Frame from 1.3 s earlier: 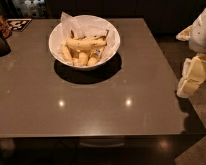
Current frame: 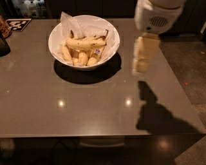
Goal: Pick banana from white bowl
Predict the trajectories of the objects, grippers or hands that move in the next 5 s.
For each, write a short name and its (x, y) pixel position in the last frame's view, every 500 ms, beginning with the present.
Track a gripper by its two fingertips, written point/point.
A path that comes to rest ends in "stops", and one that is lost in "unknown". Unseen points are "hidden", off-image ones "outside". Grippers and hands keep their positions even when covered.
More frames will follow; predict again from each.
robot gripper: (137, 74)/(141, 25) (119, 70)/(123, 23) (99, 61)/(103, 17) (94, 60)/(98, 18) (85, 62)/(88, 23) (84, 58)/(87, 24) (85, 56)/(86, 25) (84, 55)/(86, 28) (84, 57)/(85, 32) (85, 56)/(86, 35) (86, 54)/(86, 39)

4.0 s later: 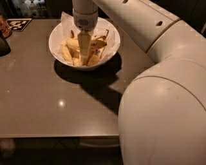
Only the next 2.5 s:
robot gripper: (84, 57)/(85, 32) (85, 56)/(86, 35) (86, 54)/(86, 39) (87, 54)/(88, 41) (90, 56)/(91, 43) (92, 57)/(94, 44)

